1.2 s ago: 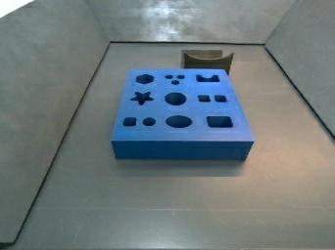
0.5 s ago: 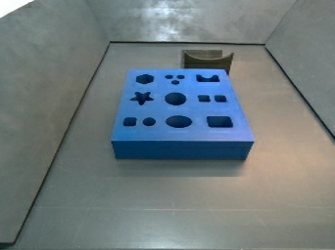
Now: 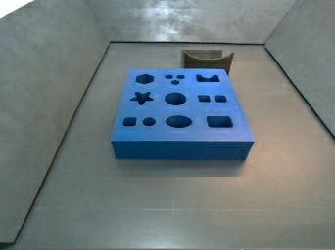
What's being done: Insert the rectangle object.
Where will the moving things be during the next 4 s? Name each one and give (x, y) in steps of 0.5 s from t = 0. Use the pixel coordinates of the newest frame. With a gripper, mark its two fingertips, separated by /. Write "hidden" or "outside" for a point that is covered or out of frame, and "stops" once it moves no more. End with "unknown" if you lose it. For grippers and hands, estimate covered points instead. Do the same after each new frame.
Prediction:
light blue rectangular peg: hidden (165, 0) (196, 2) (208, 25) (213, 60) (219, 84) (227, 98) (224, 98) (221, 110)
gripper: outside outside outside (230, 17)/(207, 12) (220, 66)/(207, 56) (230, 99)/(221, 87) (234, 104)/(228, 91) (230, 104)/(225, 91) (224, 125)/(220, 112)

